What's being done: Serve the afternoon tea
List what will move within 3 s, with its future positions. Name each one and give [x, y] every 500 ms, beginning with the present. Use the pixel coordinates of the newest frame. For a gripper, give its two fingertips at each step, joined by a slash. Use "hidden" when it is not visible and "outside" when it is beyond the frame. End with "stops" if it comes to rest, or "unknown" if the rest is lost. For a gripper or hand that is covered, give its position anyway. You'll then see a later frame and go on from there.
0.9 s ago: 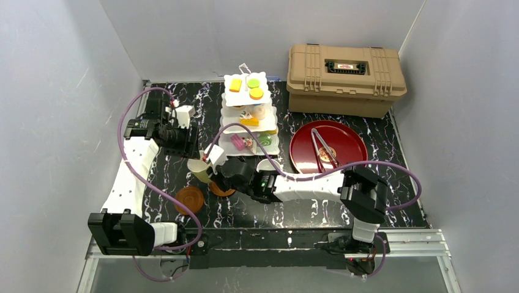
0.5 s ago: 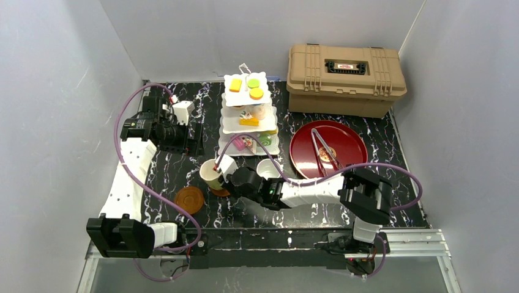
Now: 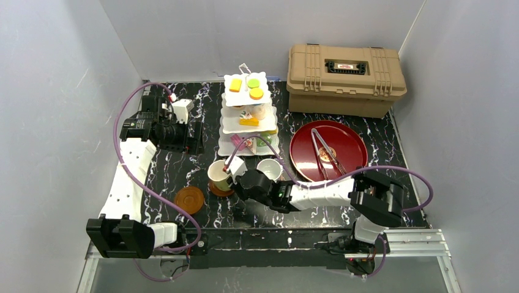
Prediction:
robot's right gripper: [230, 185]/[233, 182] [230, 186]/[233, 183] [226, 189]/[242, 172] [282, 133]/[306, 128] [344, 137]/[367, 144] [352, 146]/[373, 154] [343, 145]/[364, 149]

